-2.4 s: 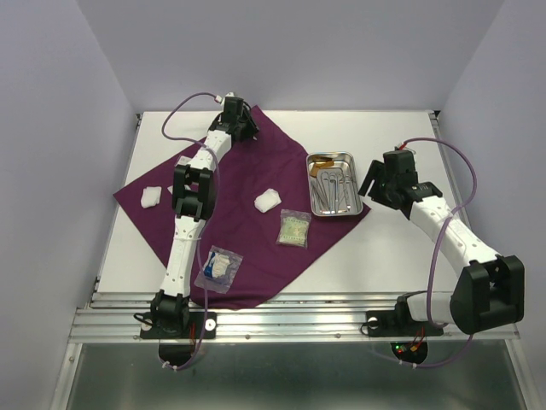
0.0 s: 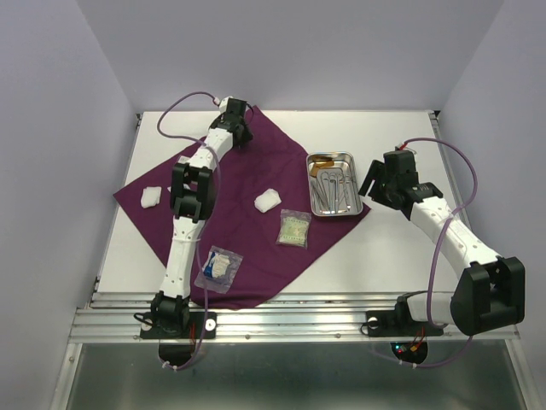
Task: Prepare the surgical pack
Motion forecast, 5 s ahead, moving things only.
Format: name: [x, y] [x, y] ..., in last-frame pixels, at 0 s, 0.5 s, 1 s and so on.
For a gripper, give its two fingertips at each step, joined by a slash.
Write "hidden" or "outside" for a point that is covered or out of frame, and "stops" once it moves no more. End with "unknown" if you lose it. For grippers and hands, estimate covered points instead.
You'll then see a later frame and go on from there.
steel scissors: hidden [236, 137] [236, 137] [237, 138] [237, 139] [236, 140] [236, 140] [239, 134] [262, 146] [304, 168] [332, 184]
left gripper: [239, 146]/[247, 143] [235, 134]/[239, 133] [235, 136]/[239, 135] [235, 143]/[240, 142] [235, 145]/[240, 144] [235, 146]/[239, 144] [235, 145]/[239, 144] [237, 138]/[242, 137] [260, 149]/[264, 148] [302, 170]/[306, 168] [330, 187]/[333, 184]

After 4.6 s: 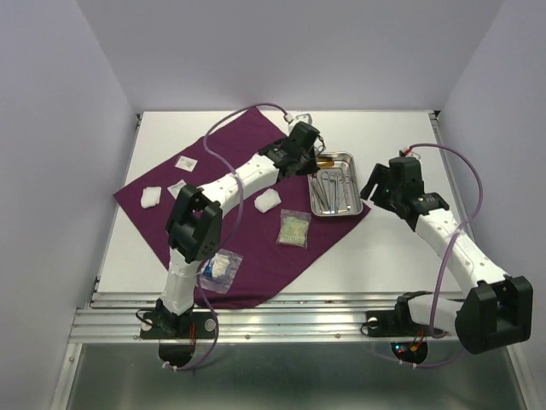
steel scissors: [313, 173] [337, 187] [341, 189] stops
left gripper: [311, 174]/[315, 173] [334, 190]/[338, 187] [329, 190]/[339, 185] [309, 186]/[324, 179] [245, 172]/[261, 164] [238, 170]/[253, 161] [231, 167]/[245, 159] [223, 165]/[237, 157] [216, 163]/[229, 155] [209, 160]/[221, 153] [201, 158]/[214, 151]

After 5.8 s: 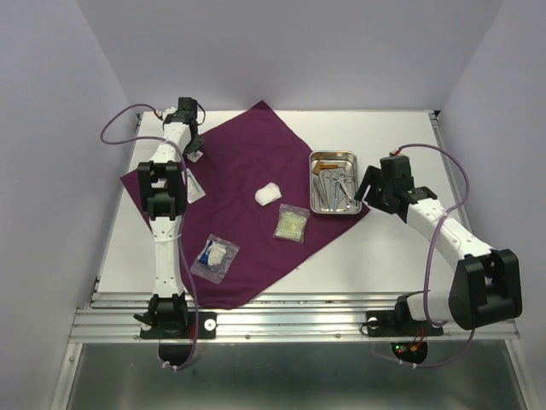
small square white packet: [194, 155] [198, 153] [198, 154] [193, 157] [195, 158] [197, 158] [197, 158] [197, 158] [198, 157] [198, 154] [204, 150]
left gripper: [190, 155]/[201, 148] [193, 152]/[201, 148] [194, 153]/[200, 150] [194, 156]/[198, 153] [196, 154]/[209, 147] [197, 154]/[214, 143] [197, 154]/[214, 143] [197, 156]/[213, 146] [196, 158]/[211, 150] [196, 156]/[205, 150] [202, 150]/[207, 148]

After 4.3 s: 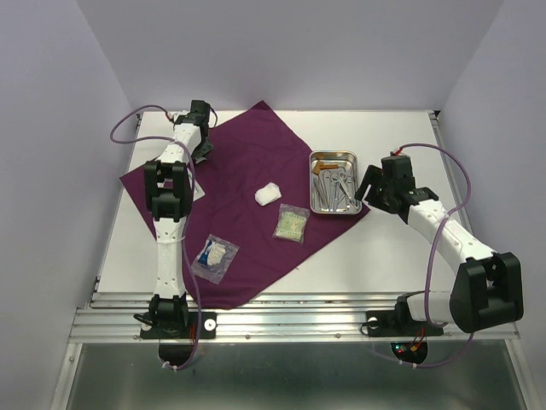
small square white packet: [198, 156] [197, 152] [222, 149] [256, 148] [305, 147] [318, 155] [318, 159] [318, 163] [318, 167] stops
left gripper: [196, 159]/[208, 152] [196, 152]/[202, 149] [220, 150]/[225, 147] [254, 149]/[259, 147] [303, 149]/[308, 147] [315, 158]/[321, 156] [285, 156]/[295, 152] [256, 153]/[269, 147] [227, 151]/[243, 143] [207, 152]/[225, 143] [201, 159]/[220, 151]

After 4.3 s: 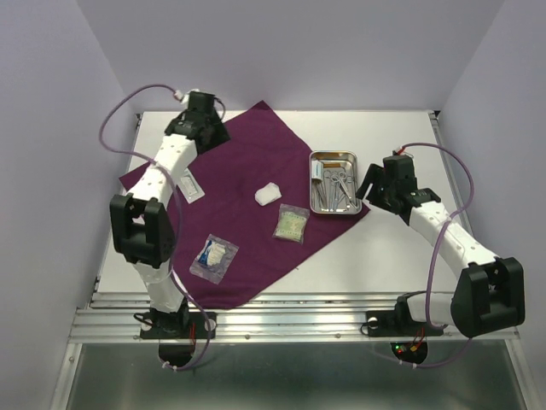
left gripper: [209, 149]/[227, 140] [203, 157]/[222, 148] [198, 164]/[217, 155] [192, 171]/[211, 163] [186, 178]/[206, 171] [183, 183]/[203, 176] [185, 185]/[203, 178] [188, 185]/[202, 179] [193, 183]/[201, 180] [195, 183]/[203, 180] [192, 182]/[207, 177]

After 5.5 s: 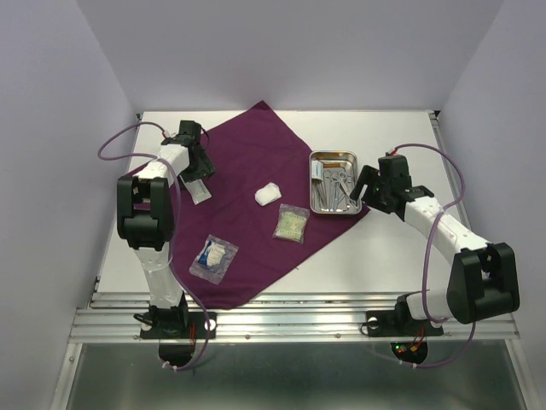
long flat white packet: [195, 187] [195, 188] [196, 187] [199, 186] [203, 184] [206, 182] [209, 180] [212, 178] stops
left gripper: [189, 182]/[212, 174] [190, 184]/[209, 178] [192, 186]/[208, 181] [195, 184]/[212, 178] [198, 182]/[217, 176] [201, 180]/[221, 174] [204, 179]/[225, 172] [206, 178]/[225, 172] [206, 179]/[222, 173] [209, 178]/[219, 174] [211, 176]/[216, 174]

